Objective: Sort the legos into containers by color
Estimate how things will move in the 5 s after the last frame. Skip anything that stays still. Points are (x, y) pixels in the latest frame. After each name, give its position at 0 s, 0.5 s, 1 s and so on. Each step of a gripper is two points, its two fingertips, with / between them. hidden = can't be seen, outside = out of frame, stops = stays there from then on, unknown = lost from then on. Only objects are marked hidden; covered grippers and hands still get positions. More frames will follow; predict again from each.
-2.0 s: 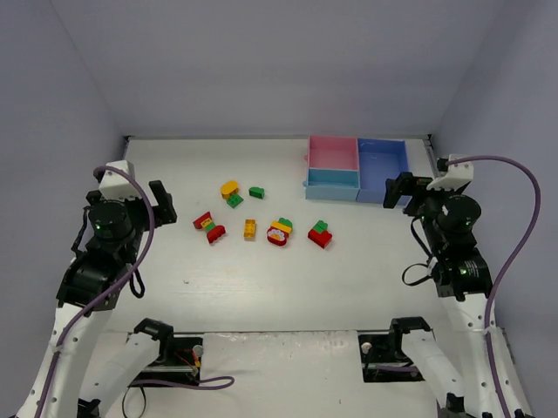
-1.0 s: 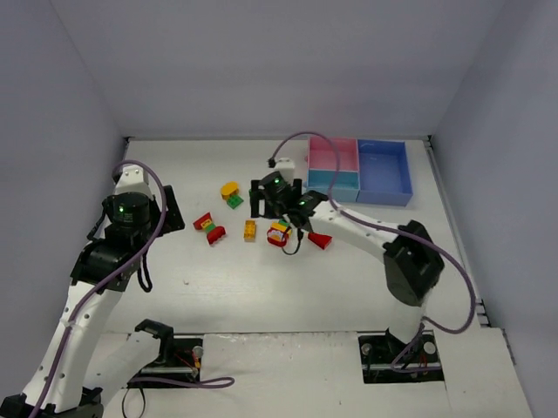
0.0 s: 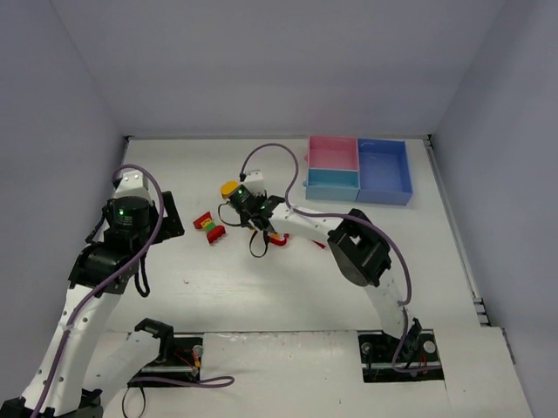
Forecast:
yellow rectangular brick: (251, 223) hidden (330, 165) (332, 173) (334, 178) hidden hidden hidden hidden hidden (337, 185)
small green brick: hidden (256, 192) (256, 192) (256, 192) (256, 192) (256, 192) (256, 192) (256, 192) (256, 192) (258, 187) (352, 143)
robot's left gripper: (144, 225)/(177, 217) (151, 224)/(183, 216) (153, 226)/(185, 219) (154, 227)/(186, 219) (155, 227)/(187, 219) (157, 227)/(188, 220) (159, 228)/(191, 221) (159, 232)/(190, 225) (156, 238)/(187, 230) (157, 238)/(188, 230) (164, 235)/(194, 227)
robot's right gripper: (249, 217)/(256, 216) (322, 151)/(329, 153) (328, 158)/(335, 160) (336, 171)/(342, 174) (337, 173)/(343, 178) (334, 173)/(344, 180) (284, 187)/(303, 183) (257, 199)/(272, 186) (252, 201)/(262, 190) (257, 188)/(259, 186) (355, 145)/(359, 144)

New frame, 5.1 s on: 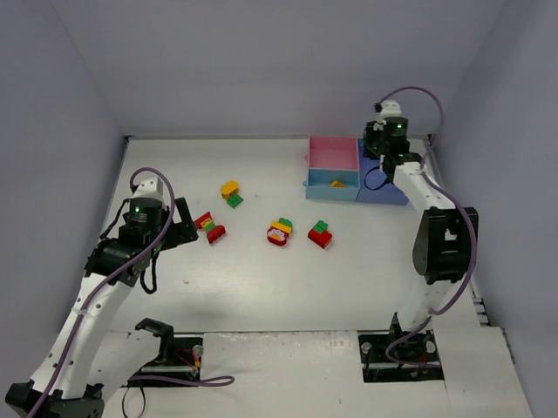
small green brick: (367, 137) (379, 178) (376, 185) hidden hidden (376, 185) stops
yellow rounded brick: (229, 189) (229, 189) (229, 189) (229, 189) (229, 190) (237, 177) (267, 158) (314, 160) (332, 173) (327, 178) (322, 180)
robot's left gripper: (165, 235)/(195, 227) (168, 233)/(198, 226) (181, 224)/(210, 217) (208, 195)/(234, 196) (222, 187)/(242, 190) (231, 189)/(238, 190) (265, 158)/(271, 163) (308, 160)/(312, 167) (327, 169)/(330, 176) (319, 166)/(329, 182) (254, 152)/(270, 163)
robot's right gripper: (363, 146)/(368, 145) (371, 168)/(388, 170) (347, 172)/(367, 173) (341, 191)/(362, 192) (336, 202)/(357, 201) (336, 207)/(356, 205) (337, 207)/(357, 206) (342, 218)/(363, 219) (344, 225)/(364, 226) (344, 228)/(365, 229) (343, 230)/(364, 230)

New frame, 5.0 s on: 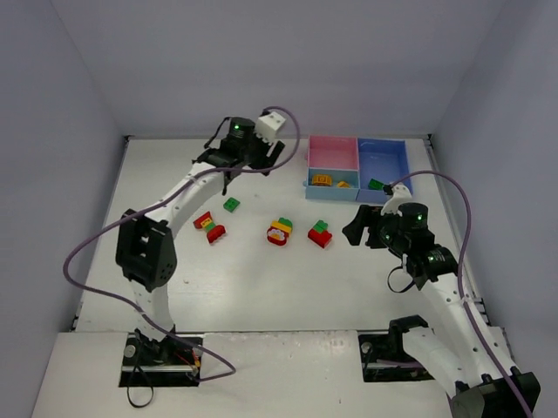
green square brick: (231, 205) (231, 205) (231, 205) hidden (269, 201) (273, 203) hidden hidden hidden (391, 179) hidden
robot's left gripper: (260, 150)/(276, 162) (229, 199)/(244, 207) (233, 205)/(237, 207) (246, 198)/(250, 202) (269, 201)/(272, 207) (270, 206)/(273, 212) (270, 205)/(273, 212) (268, 204)/(273, 216) (238, 206)/(261, 219) (217, 226)/(243, 230) (195, 236)/(221, 229)
robot's right gripper: (343, 230)/(364, 230) (341, 232)/(362, 230) (340, 232)/(361, 230) (327, 214)/(345, 214) (286, 204)/(302, 202) (272, 202)/(286, 200) (263, 207)/(275, 205) (266, 208)/(268, 207) (358, 166)/(361, 168) (387, 169)/(394, 174) (371, 160)/(389, 167)

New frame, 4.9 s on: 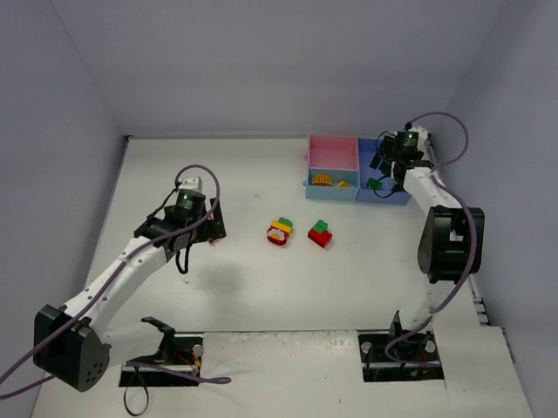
red rectangular brick: (202, 219) (202, 219) (202, 219) hidden (204, 219) hidden (254, 202) (268, 204) (272, 206) (284, 199) (323, 149)
red rounded brick: (216, 233) (216, 233) (216, 233) (216, 233) (217, 232) (219, 225) (236, 222) (252, 224) (254, 226) (257, 230) (256, 231)
small yellow printed brick: (207, 223) hidden hidden hidden hidden hidden hidden hidden hidden (268, 217) (265, 215)
robot's left gripper: (196, 234)/(223, 230) (204, 241)/(227, 229) (203, 238)/(219, 228) (203, 230)/(216, 222) (209, 226)/(214, 223) (215, 211)/(222, 209) (238, 197)/(243, 200) (259, 205)/(262, 212) (264, 209)/(268, 215) (267, 212)/(271, 218) (264, 214)/(268, 219)
robot's right gripper: (375, 164)/(392, 172) (347, 174)/(366, 178) (346, 189)/(365, 192) (342, 197)/(361, 199) (340, 202)/(359, 204) (328, 199)/(345, 199) (295, 196)/(311, 192) (267, 208)/(282, 204) (264, 210)/(269, 208) (275, 204)/(280, 203) (318, 150)/(324, 151)

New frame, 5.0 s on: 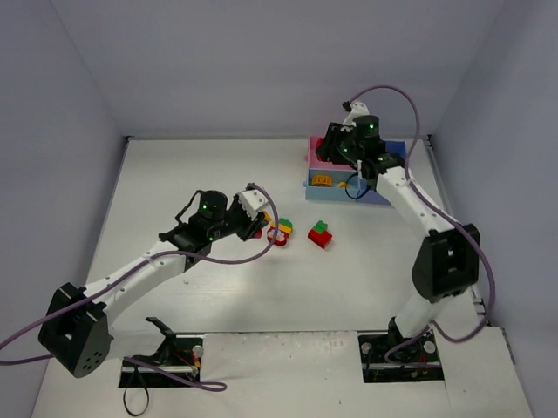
red rounded brick: (256, 233) (257, 215) (257, 198) (260, 183) (261, 176) (262, 174) (264, 175) (269, 185) (276, 199) hidden (327, 164)
green square brick: hidden (258, 204) (255, 187) (257, 172) (258, 166) (259, 165) (261, 165) (262, 167) (260, 171) (252, 180) (250, 185)
small yellow printed brick: (265, 217) (258, 196) (253, 180) (254, 165) (255, 159) (256, 157) (257, 158) (259, 160) (256, 164) (249, 173) (247, 178)
robot's left gripper: (264, 214)/(268, 219) (255, 196)/(261, 198) (248, 185)/(254, 185) (250, 169)/(255, 167) (250, 160)/(254, 158) (250, 159)/(254, 157) (252, 161)/(256, 158) (257, 166)/(262, 164) (253, 162)/(258, 160) (242, 176)/(246, 173) (241, 181)/(246, 178)
robot's right gripper: (318, 150)/(324, 151) (323, 151)/(332, 152) (314, 161)/(336, 161) (267, 179)/(288, 166) (257, 186)/(276, 173) (249, 186)/(265, 174) (254, 180)/(260, 177) (261, 188)/(267, 184) (282, 203)/(288, 199) (330, 152)/(337, 152) (321, 153)/(338, 153)

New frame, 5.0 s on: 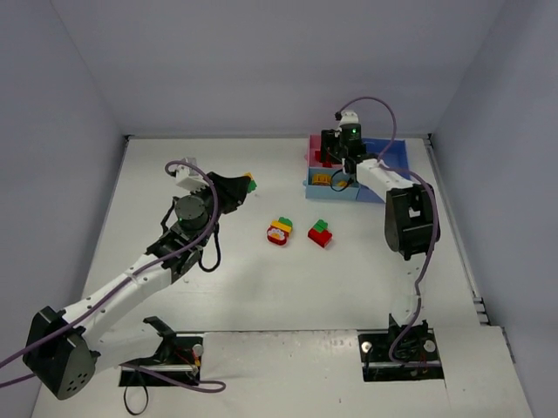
green square brick: (250, 185) (255, 176) (260, 170) (262, 169) (265, 170) (294, 196) hidden hidden hidden hidden hidden
small yellow printed brick: (247, 178) (252, 168) (257, 161) (260, 161) (261, 163) (262, 161) (257, 176) (261, 193) (305, 169) hidden hidden
robot's left gripper: (241, 181)/(246, 178) (248, 172)/(251, 169) (252, 164)/(255, 162) (254, 164)/(258, 161) (255, 164)/(258, 161) (256, 163)/(259, 160) (254, 178)/(259, 177) (257, 193)/(263, 195) (304, 166)/(309, 167) (329, 178)/(334, 179) (324, 173)/(338, 176)
robot's right gripper: (321, 153)/(338, 153) (288, 166)/(305, 157) (261, 188)/(276, 176) (253, 178)/(266, 169) (255, 174)/(261, 169) (284, 208)/(290, 205) (378, 171)/(385, 173) (369, 177)/(388, 185) (375, 165)/(395, 175) (367, 199)/(387, 208) (365, 203)/(384, 212)

